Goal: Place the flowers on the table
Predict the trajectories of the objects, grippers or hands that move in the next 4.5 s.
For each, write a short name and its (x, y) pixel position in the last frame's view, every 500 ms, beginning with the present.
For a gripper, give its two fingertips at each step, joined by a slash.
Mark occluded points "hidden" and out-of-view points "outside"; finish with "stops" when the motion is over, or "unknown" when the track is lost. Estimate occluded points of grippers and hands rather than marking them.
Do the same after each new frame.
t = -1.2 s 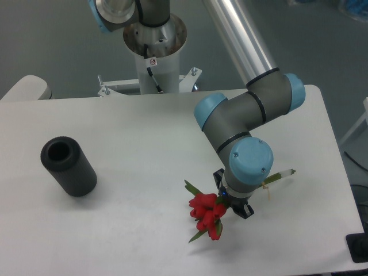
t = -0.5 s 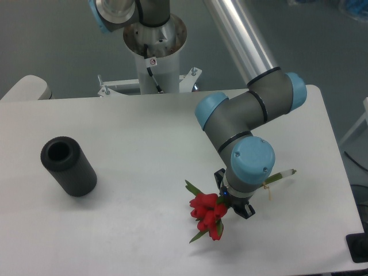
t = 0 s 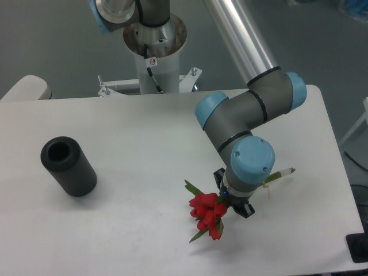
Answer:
red tulip bouquet: (229, 202) (225, 198) (221, 195) (200, 184) (178, 175) (164, 174) (160, 175) stops
gripper: (230, 203)/(228, 199) (225, 198)/(223, 195) (221, 196)/(219, 193) (202, 190)/(200, 188) (181, 172)/(179, 169) (165, 173)/(158, 167) (174, 181)/(151, 162) (191, 198)/(170, 177) (227, 212)/(210, 186) (241, 223)/(224, 194)

